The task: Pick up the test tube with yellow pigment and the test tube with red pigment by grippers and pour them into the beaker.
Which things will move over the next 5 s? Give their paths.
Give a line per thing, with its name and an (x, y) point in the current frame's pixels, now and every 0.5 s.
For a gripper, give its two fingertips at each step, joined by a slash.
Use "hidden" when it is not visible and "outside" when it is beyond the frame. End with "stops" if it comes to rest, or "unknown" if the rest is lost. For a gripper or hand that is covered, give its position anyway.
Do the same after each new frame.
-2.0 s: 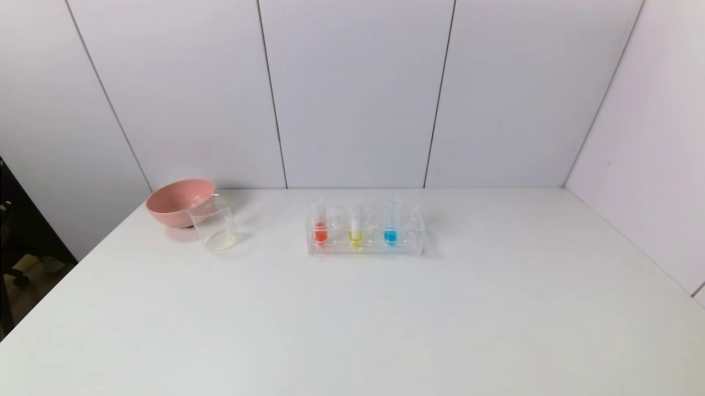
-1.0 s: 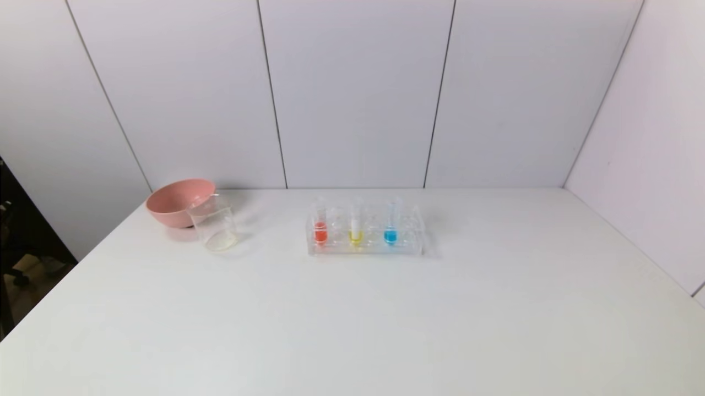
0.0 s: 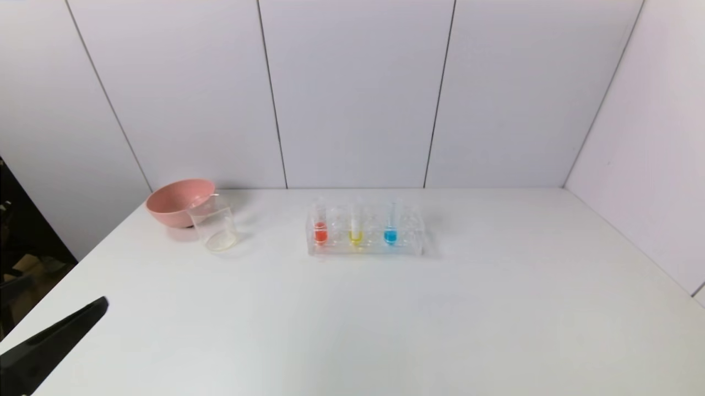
robot's left gripper: (25, 285)/(92, 302) (198, 242)/(248, 258) (270, 236)/(322, 248) (285, 211)/(336, 214) (292, 213)/(341, 215) (300, 214)/(338, 217) (315, 216)/(320, 216) stops

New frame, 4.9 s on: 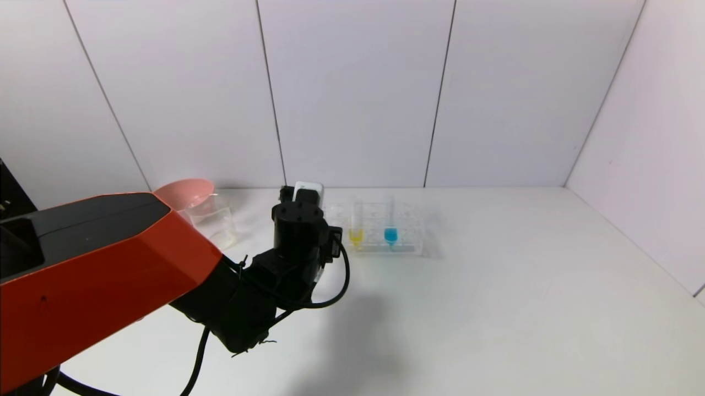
robot's left gripper: (316, 218)/(319, 218) (316, 221)/(318, 222) (318, 221)/(321, 222) (318, 221)/(321, 222) (304, 220)/(335, 224) (298, 216)/(345, 221) (295, 206)/(341, 209) (304, 209)/(335, 211) (315, 209)/(326, 210) (318, 207)/(328, 208) (320, 182)/(331, 184)

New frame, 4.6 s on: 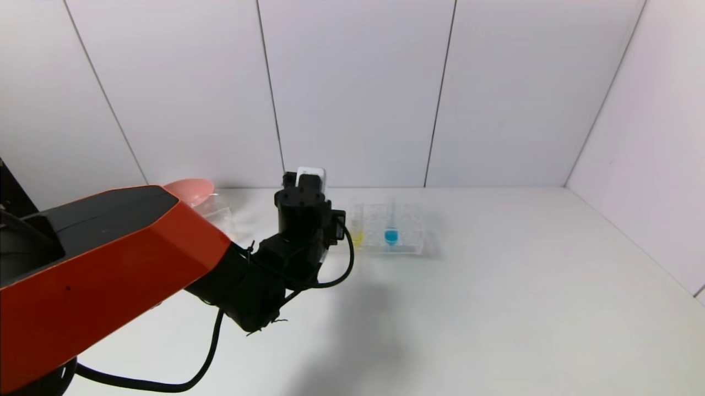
test tube with red pigment: hidden hidden hidden (179, 192) (168, 195) (159, 197) (156, 199) (153, 198) (154, 198) (159, 201) (159, 201)
robot's left gripper: (319, 203)/(329, 204) (317, 178)/(328, 179) (281, 168)/(294, 170) (161, 179)/(172, 182) (144, 182)/(153, 187) (160, 184)/(167, 190) (162, 185)/(167, 192) (153, 185)/(158, 193) (162, 184)/(166, 193) (167, 189)/(170, 198) (171, 190)/(173, 199)

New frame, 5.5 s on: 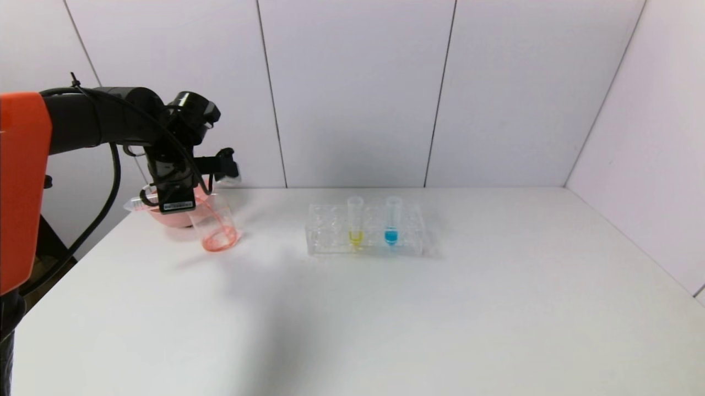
test tube with red pigment: (163, 201) (162, 200) (163, 195) (155, 171) (153, 166) (161, 172) (174, 185) stops
robot's left gripper: (176, 191)/(177, 201) (174, 193)/(176, 203) (176, 185)/(179, 194) (158, 155)/(168, 159) (136, 140)/(147, 140) (151, 154)/(162, 153) (160, 165)/(170, 164) stops

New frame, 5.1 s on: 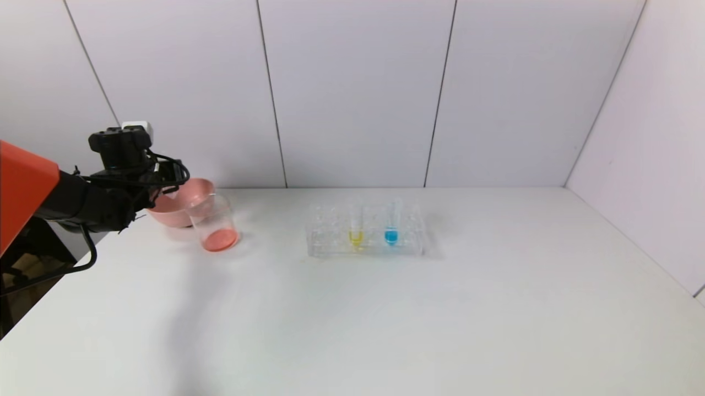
test tube with red pigment: (178, 185) (186, 191) (190, 200) (191, 202) hidden hidden (191, 202) stops
robot's left gripper: (157, 165)/(168, 164) (153, 164)/(183, 161) (140, 166)/(188, 162) (146, 182)/(195, 187) (220, 225)/(261, 251) (291, 238)/(341, 270) (320, 211)/(373, 225) (333, 204)/(382, 213) (333, 203)/(379, 209) (328, 197)/(374, 201) (339, 198)/(366, 201)

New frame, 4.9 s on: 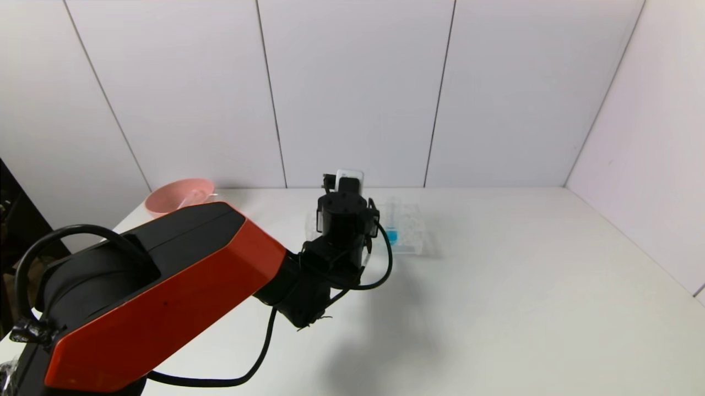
test tube with yellow pigment: hidden hidden hidden hidden (290, 178) (189, 198) (147, 204) (155, 205) (160, 205) (160, 206) (155, 202)
robot's left gripper: (336, 197)/(368, 200) (347, 200)/(358, 201) (347, 189)/(359, 190) (340, 159)/(352, 160) (296, 150)/(309, 152) (186, 166)/(198, 169) (144, 174)/(155, 179) (163, 180)/(171, 185) (170, 177)/(176, 182) (177, 187)/(182, 193) (174, 186)/(178, 194)

